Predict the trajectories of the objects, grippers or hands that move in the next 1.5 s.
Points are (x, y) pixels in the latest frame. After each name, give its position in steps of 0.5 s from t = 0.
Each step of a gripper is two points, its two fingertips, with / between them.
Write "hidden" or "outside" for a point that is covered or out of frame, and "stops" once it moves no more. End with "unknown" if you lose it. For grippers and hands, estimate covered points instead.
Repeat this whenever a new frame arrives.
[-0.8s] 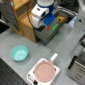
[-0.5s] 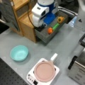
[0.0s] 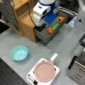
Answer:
robot gripper: (41, 29)/(51, 20) (43, 24)/(57, 19) (46, 23)/(61, 23) (49, 24)/(63, 29)

